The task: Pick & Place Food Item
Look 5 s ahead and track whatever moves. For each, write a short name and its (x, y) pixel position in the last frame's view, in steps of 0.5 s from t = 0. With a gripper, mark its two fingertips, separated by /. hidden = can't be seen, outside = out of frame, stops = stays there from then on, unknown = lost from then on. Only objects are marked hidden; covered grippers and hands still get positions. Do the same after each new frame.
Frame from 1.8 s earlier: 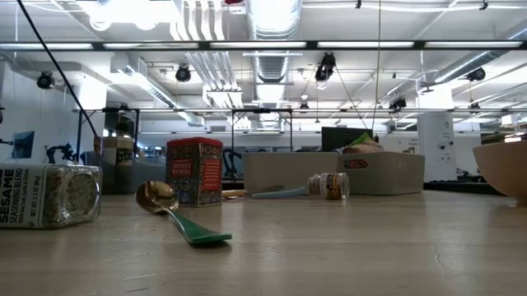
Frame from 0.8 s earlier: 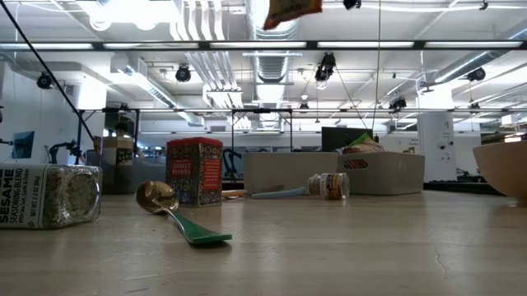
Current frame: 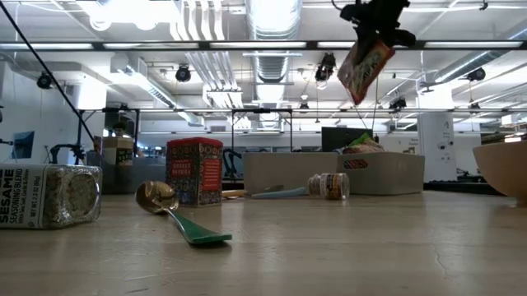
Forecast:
orange snack bag: (365, 68) (380, 94) (389, 123) (391, 140) (392, 150) (391, 155) (390, 161) stops
robot's left gripper: outside outside outside outside outside outside outside outside outside outside (204, 3)/outside
robot's right gripper: (357, 65)/(364, 67) (374, 91)/(381, 92) (383, 120)/(388, 121) (387, 141)/(391, 141) (389, 157)/(394, 157) (386, 157)/(392, 157) (382, 150)/(388, 151) (382, 135)/(389, 137) (377, 109)/(384, 114) (364, 80)/(367, 88) (344, 102)/(347, 112)

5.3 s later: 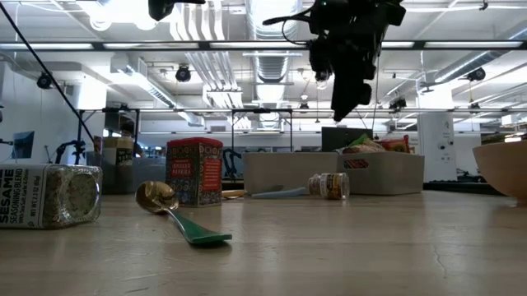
small glass spice jar: (329, 186) (329, 186) (329, 186) (326, 186) (323, 186) (325, 186) (326, 185) (318, 181) (319, 185) stops
robot's right gripper: (334, 110)/(336, 121) (330, 144)/(333, 150) (331, 159)/(335, 162) (323, 176)/(328, 177) (323, 185)/(327, 185) (327, 188)/(330, 188) (331, 188)/(333, 188) (319, 176)/(321, 177) (321, 179)/(325, 180) (326, 176)/(323, 182) (320, 187)/(320, 192)

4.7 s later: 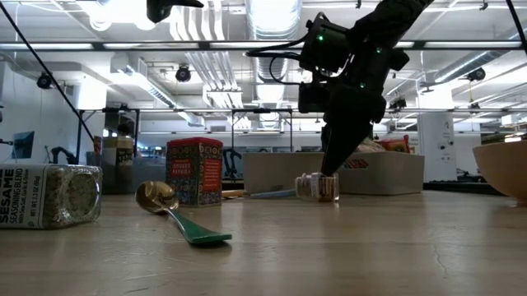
small glass spice jar: (318, 187) (317, 187) (316, 185) (297, 118) (271, 60) (268, 48) (266, 42) (266, 40) (241, 56) (210, 77) (179, 97)
robot's left gripper: (202, 7)/outside (201, 8)/outside (201, 8)/outside (211, 29)/(224, 2) (233, 53)/(248, 28) (251, 55)/(266, 28) (256, 51)/(269, 23) (258, 45)/(266, 27) (258, 38)/(265, 19) (213, 72)/(224, 61) (173, 97)/(185, 93)
robot's right gripper: (325, 175)/(322, 181) (322, 195)/(323, 199) (321, 194)/(322, 194) (299, 126)/(301, 131) (269, 66)/(274, 70) (265, 54)/(271, 57) (261, 48)/(267, 51) (260, 47)/(267, 50) (260, 48)/(270, 54) (270, 54)/(282, 61) (272, 56)/(285, 63)

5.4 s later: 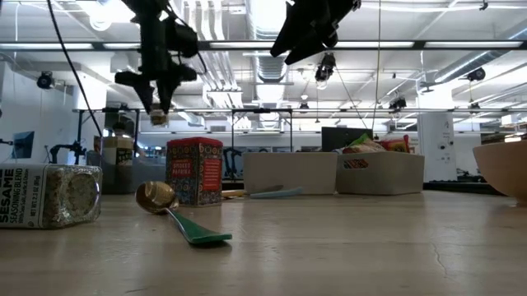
small glass spice jar: (158, 113) (156, 139) (145, 162) hidden hidden hidden hidden hidden hidden hidden hidden
tan carton with dark label: (118, 164) (118, 164) (113, 163) (107, 162) stops
robot's left gripper: (151, 114)/(162, 113) (153, 141)/(161, 142) (139, 162)/(146, 164) (126, 174)/(133, 176) (128, 174)/(140, 176) (127, 171)/(139, 172) (133, 158)/(145, 159) (145, 130)/(157, 127) (186, 88)/(177, 80) (209, 89)/(190, 82) (210, 108)/(187, 101)
robot's right gripper: (272, 56)/(286, 64) (273, 56)/(287, 66) (276, 59)/(290, 69) (276, 60)/(290, 69) (276, 60)/(290, 69) (276, 60)/(290, 69) (276, 60)/(290, 69) (276, 59)/(290, 69) (279, 62)/(288, 74) (288, 69)/(296, 81) (318, 39)/(326, 51)

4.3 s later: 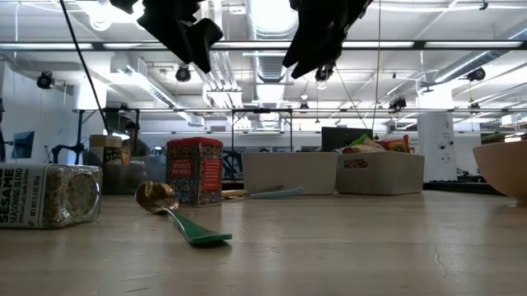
red smoked paprika tin: (194, 172) (194, 172) (194, 172) (194, 172) (194, 172) (189, 170) (180, 161) (189, 130) (172, 129) (147, 136) (145, 140)
robot's left gripper: (207, 72)/(189, 63) (210, 107)/(189, 100) (216, 105)/(192, 98) (214, 132)/(173, 127) (211, 154)/(171, 152) (204, 157)/(180, 155) (187, 147)/(165, 143) (193, 116)/(191, 111) (146, 126)/(161, 125) (140, 127)/(156, 127) (137, 131)/(155, 131)
robot's right gripper: (284, 66)/(292, 78) (302, 56)/(309, 68) (337, 3)/(345, 23) outside/(350, 21) outside/(350, 21) (345, 3)/(352, 24) (345, 3)/(352, 24) (345, 3)/(352, 24) (346, 2)/(352, 24) (346, 5)/(352, 27) (347, 14)/(353, 36)

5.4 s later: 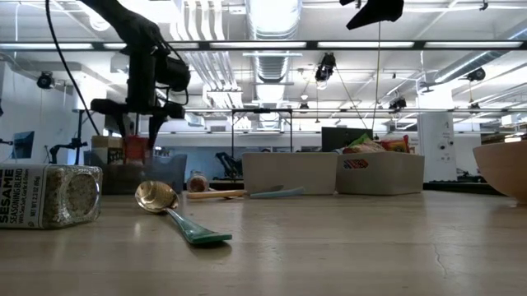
red smoked paprika tin: (137, 155) (137, 156) (132, 163) (132, 166) stops
robot's left gripper: (128, 146)/(148, 147) (129, 147)/(148, 148) (121, 156)/(141, 157) (123, 157)/(143, 158) (121, 161)/(141, 163) (121, 163)/(141, 165) (114, 164)/(149, 166) (134, 140)/(166, 138) (163, 118)/(187, 106) (176, 99)/(166, 75) (151, 66)/(93, 27)

